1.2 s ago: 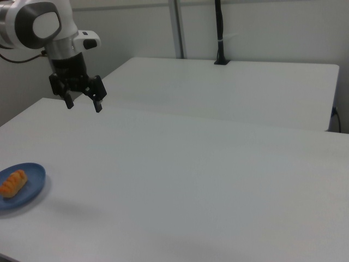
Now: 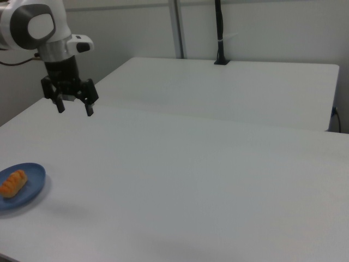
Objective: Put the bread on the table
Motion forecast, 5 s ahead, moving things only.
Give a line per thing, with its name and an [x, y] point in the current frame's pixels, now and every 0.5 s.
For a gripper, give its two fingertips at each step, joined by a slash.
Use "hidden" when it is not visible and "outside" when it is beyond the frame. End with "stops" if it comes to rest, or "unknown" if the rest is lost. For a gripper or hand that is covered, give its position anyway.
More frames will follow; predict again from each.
golden bread roll: [13, 183] [13, 183] [13, 183] [13, 183] [13, 183] [13, 183] [15, 178] [20, 157] [26, 136] [36, 125] [53, 128]
gripper: [90, 115]/[64, 112] [49, 127]/[20, 123] [3, 144]/outside outside [4, 181]/outside [15, 186]/outside [19, 191]/[4, 187] [16, 187]/[9, 185] [23, 152]/[15, 151] [45, 123]/[38, 121] [67, 128]/[60, 126]

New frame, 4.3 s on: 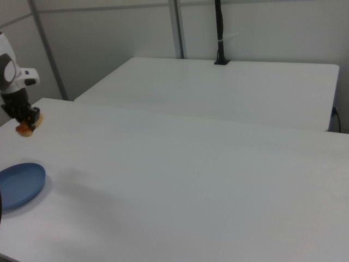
golden bread roll: [29, 124] [46, 127] [62, 130] [68, 133] stops
gripper: [32, 130]/[24, 128] [62, 123]/[55, 121] [69, 136]/[62, 134] [73, 137]/[62, 135] [76, 134]/[58, 130] [68, 119]/[50, 116] [59, 100]/[40, 97] [60, 94]/[42, 89] [69, 99]/[51, 92] [90, 102]/[67, 95] [104, 100]/[79, 95]

